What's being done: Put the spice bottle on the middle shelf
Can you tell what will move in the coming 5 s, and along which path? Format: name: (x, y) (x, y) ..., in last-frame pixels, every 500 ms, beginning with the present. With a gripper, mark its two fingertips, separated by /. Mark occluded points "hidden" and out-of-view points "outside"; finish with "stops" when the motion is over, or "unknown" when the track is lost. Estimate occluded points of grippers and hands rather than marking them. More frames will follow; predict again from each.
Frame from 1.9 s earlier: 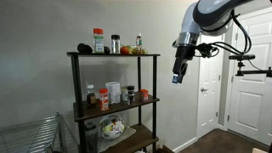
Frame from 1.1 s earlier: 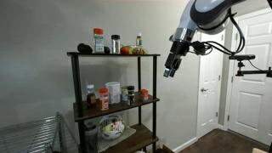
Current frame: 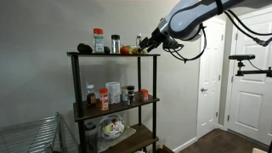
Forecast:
gripper: (147, 52)/(139, 52) (148, 48)/(138, 48) (147, 46)/(137, 45) (144, 45)/(135, 44) (143, 45)/(133, 44) (142, 46)/(132, 45) (142, 46)/(132, 45) (143, 45)/(133, 44) (140, 47)/(135, 47) (140, 47)/(136, 46) (143, 45)/(139, 44)

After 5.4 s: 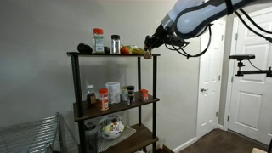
clear spice bottle with white cap: (148, 47) (151, 58) (154, 68) (156, 77) (151, 77) (148, 78) (146, 82) (143, 85) (141, 86) stops
gripper: (149, 51)/(145, 50) (152, 62)/(149, 62) (156, 74)/(152, 74) (158, 81)/(155, 81) (154, 81)/(151, 82) (148, 79)/(145, 80) (146, 81)/(143, 81) (144, 88)/(142, 89) stops

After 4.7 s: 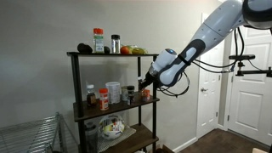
clear spice bottle with white cap: (142, 87) (142, 87) (142, 88) (141, 86) (137, 78) (135, 76) (136, 80) (136, 84) (135, 87) (134, 89) (133, 92)
dark spice jar with black lid: (131, 95) (131, 95) (131, 95) (131, 95) (131, 95) (131, 95) (131, 95) (131, 95) (129, 96) (127, 96) (125, 96)
gripper: (143, 89)/(140, 90) (143, 89)/(140, 90) (142, 89)/(139, 90) (142, 90)/(139, 90) (136, 79)/(133, 79) (136, 78)/(133, 78) (136, 81)/(133, 81) (136, 86)/(134, 87) (135, 88)/(133, 88) (135, 89)/(131, 90) (136, 90)/(127, 91)

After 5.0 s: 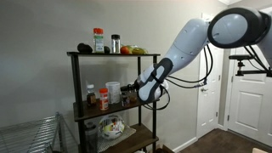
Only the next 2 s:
gripper: (136, 90)/(127, 91) (137, 87)/(127, 88) (138, 78)/(128, 79) (139, 79)/(128, 80) (144, 84)/(134, 84)

